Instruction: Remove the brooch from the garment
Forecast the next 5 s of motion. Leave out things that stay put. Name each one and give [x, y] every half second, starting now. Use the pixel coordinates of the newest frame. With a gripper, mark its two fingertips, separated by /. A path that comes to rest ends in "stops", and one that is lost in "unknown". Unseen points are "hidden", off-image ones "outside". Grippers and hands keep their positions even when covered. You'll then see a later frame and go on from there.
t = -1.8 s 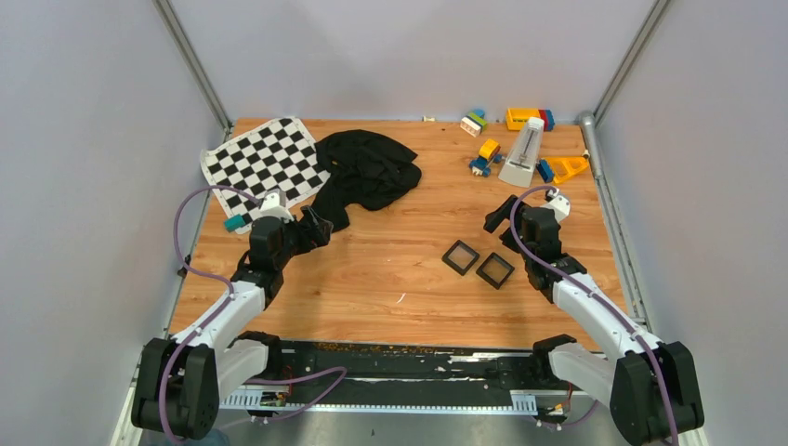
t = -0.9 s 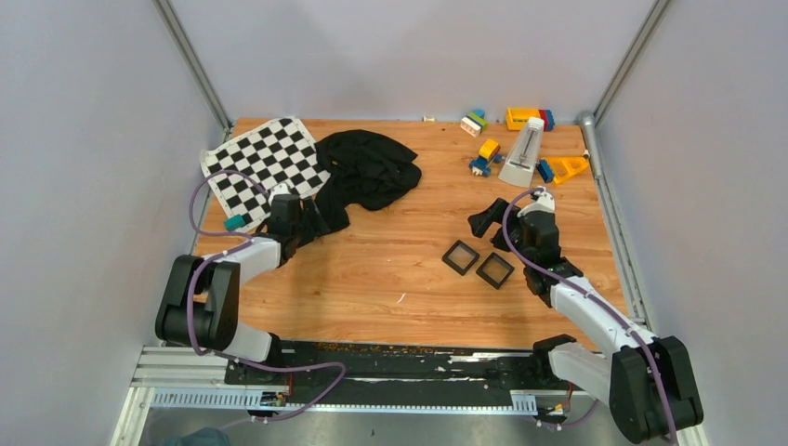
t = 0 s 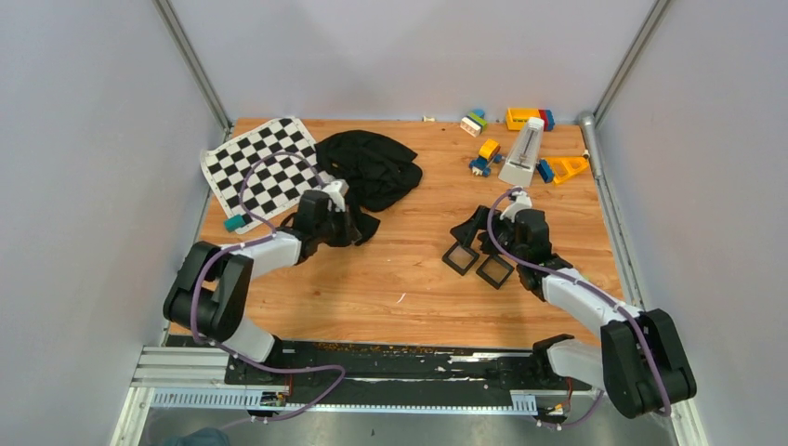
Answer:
black printed T-shirt: [367, 174] [381, 215] [384, 234] stops
round pinkish brooch: hidden [366, 243] [364, 250] [363, 253] [363, 253] [363, 253] [363, 253] [358, 253] [356, 254] [355, 255] [347, 259]
robot's left gripper: [360, 236]/[360, 236] [401, 301]/[401, 301] [388, 331]/[396, 338] [334, 252]/[364, 252] [334, 227]/[361, 225] [341, 231]/[364, 227] [345, 227]/[345, 227] [333, 226]/[333, 226] [340, 223]/[340, 223] [337, 225]/[337, 225] [314, 230]/[314, 230]
robot's right gripper: [451, 230]/[476, 235] [425, 238]/[449, 236] [397, 241]/[421, 238] [421, 232]/[422, 232] [445, 219]/[448, 219] [402, 227]/[430, 221] [435, 221]/[436, 221] [448, 213]/[474, 220] [378, 240]/[402, 231] [392, 234]/[393, 234] [505, 205]/[506, 205]

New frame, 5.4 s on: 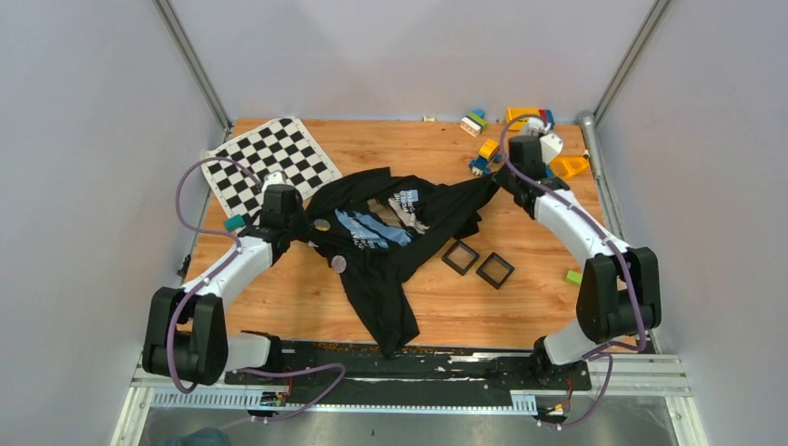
black printed T-shirt: [387, 237] [400, 203] [402, 208] [404, 212] [402, 214] [396, 229] [394, 240] stops
round pinkish brooch: [339, 264] [339, 223] [339, 223] [339, 223] [341, 229] [348, 259] [345, 274] [345, 274] [345, 274] hidden hidden
robot's left gripper: [305, 222]/[305, 222] [306, 173]/[306, 173] [308, 205]/[328, 198] [308, 219]/[326, 213] [316, 220]/[332, 214] [322, 222]/[336, 217] [319, 238]/[336, 234] [332, 265]/[350, 265] [336, 272]/[355, 272] [337, 275]/[355, 276] [338, 278]/[346, 277]
robot's right gripper: [503, 174]/[504, 175] [508, 127]/[524, 140] [401, 205]/[426, 205] [372, 261]/[391, 253] [380, 254]/[381, 254] [379, 295]/[380, 294] [377, 298]/[391, 288] [378, 267]/[398, 259] [388, 284]/[391, 283] [379, 276]/[389, 270] [370, 282]/[388, 271]

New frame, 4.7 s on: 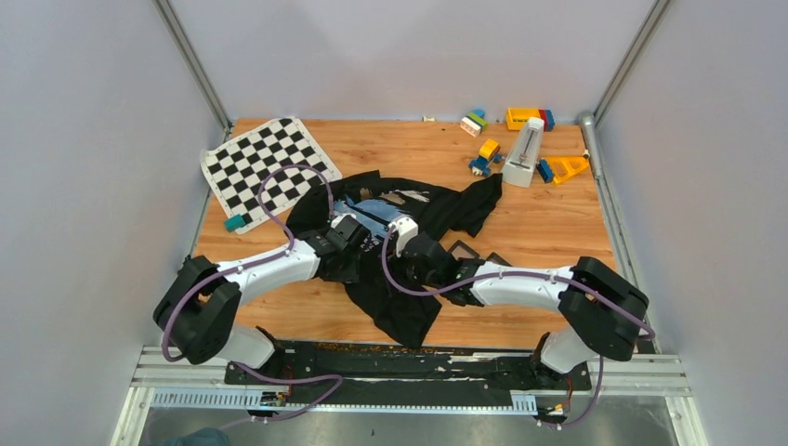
robot's left gripper: [339, 277]/[352, 277] [335, 276]/[343, 275] [327, 275]/[336, 273] [336, 274]/[344, 273] [338, 268]/[342, 268] [334, 270]/[337, 269] [339, 268]/[357, 270] [339, 270]/[354, 272] [341, 265]/[343, 265] [341, 267]/[349, 267] [341, 268]/[357, 272]
robot's right gripper: [377, 281]/[394, 271] [368, 282]/[386, 272] [383, 278]/[384, 277] [369, 280]/[390, 266] [377, 290]/[389, 281] [380, 279]/[381, 279] [375, 274]/[375, 274] stops

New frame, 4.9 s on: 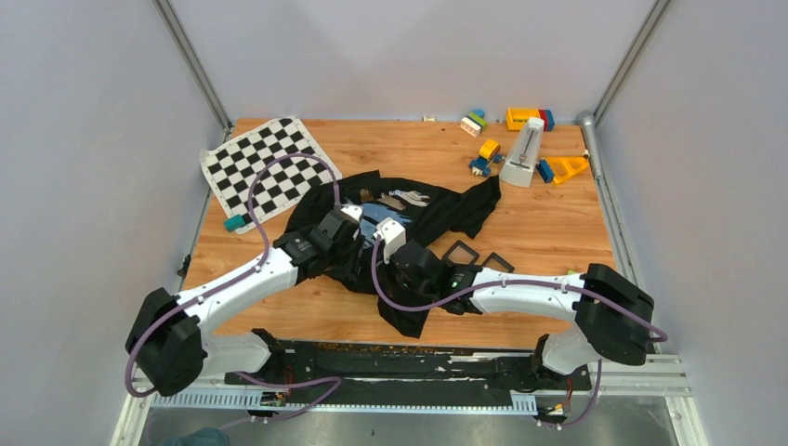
robot's left gripper: [341, 267]/[356, 270] [345, 274]/[358, 278] [351, 271]/[352, 272] [349, 267]/[355, 269] [349, 265]/[353, 265] [352, 264]/[355, 265] [349, 266]/[356, 267] [349, 270]/[358, 272] [348, 268]/[348, 268] [342, 262]/[344, 262] [337, 258]/[345, 259]

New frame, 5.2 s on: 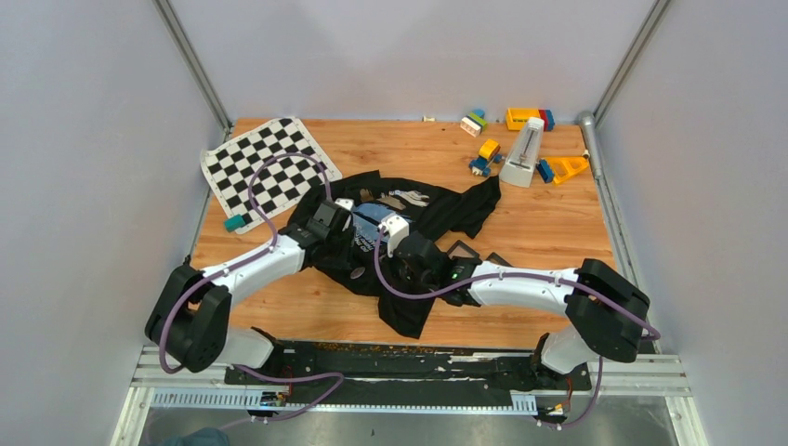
round pinkish brooch: [357, 272] hidden hidden [358, 261] [358, 261] [358, 259] [356, 254] [364, 259] [379, 263] stops
robot's left gripper: [339, 261]/[351, 263] [348, 261]/[364, 266] [353, 261]/[366, 267] [355, 262]/[362, 266] [355, 262]/[355, 262] [356, 262]/[356, 262] [354, 255]/[354, 255] [366, 264]/[366, 264] [380, 266]/[380, 266] stops
robot's right gripper: [377, 275]/[378, 274] [379, 269]/[380, 269] [385, 266]/[386, 266] [385, 267]/[387, 266] [385, 267]/[386, 267] [395, 262]/[395, 262] [399, 269]/[399, 269] [393, 270]/[407, 264] [384, 277]/[395, 266] stops

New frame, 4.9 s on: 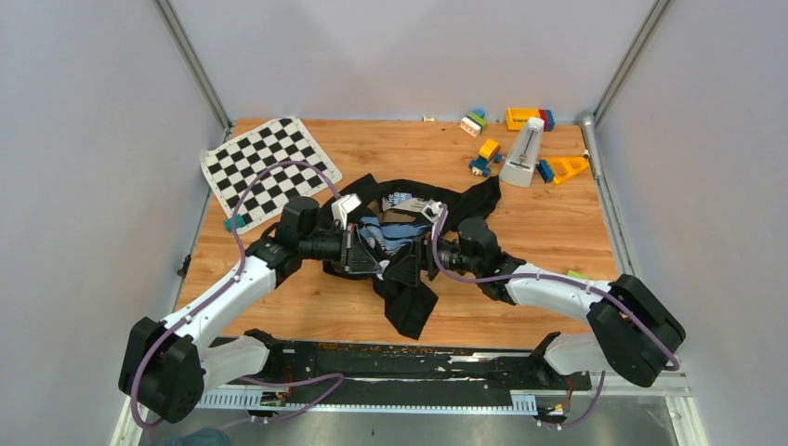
round pinkish brooch: [383, 265] [371, 260] [363, 271] [367, 285] [375, 282] [380, 281] [383, 281] [385, 282] [385, 282] [383, 279] [375, 265]
robot's left gripper: [382, 269]/[382, 269] [368, 256]/[368, 256] [363, 263]/[363, 263] [368, 279]/[368, 279] [377, 275]/[377, 275] [380, 274]/[380, 274] stops
robot's right gripper: [386, 274]/[397, 264] [379, 280]/[396, 268] [380, 270]/[381, 269] [384, 265]/[390, 262] [388, 272]/[399, 263] [385, 280]/[392, 272] [383, 278]/[388, 273] [384, 278]/[389, 273] stops

